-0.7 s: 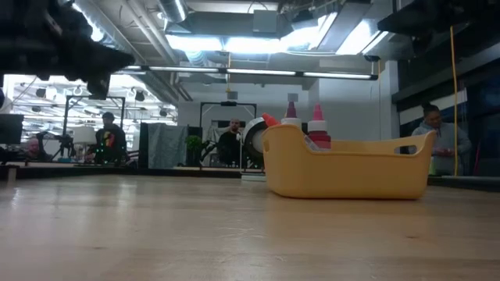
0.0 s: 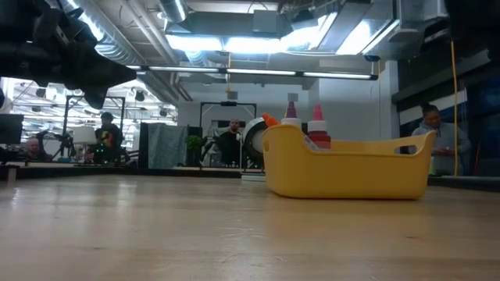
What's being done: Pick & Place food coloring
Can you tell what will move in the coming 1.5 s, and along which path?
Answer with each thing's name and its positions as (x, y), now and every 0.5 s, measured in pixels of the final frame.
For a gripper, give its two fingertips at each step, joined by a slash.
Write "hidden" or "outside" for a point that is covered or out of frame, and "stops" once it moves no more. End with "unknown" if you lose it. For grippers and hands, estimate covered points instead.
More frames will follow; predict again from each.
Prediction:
robot's right gripper: outside (435, 51)/(435, 51) (435, 53)/(431, 54) (435, 53)/(431, 54)

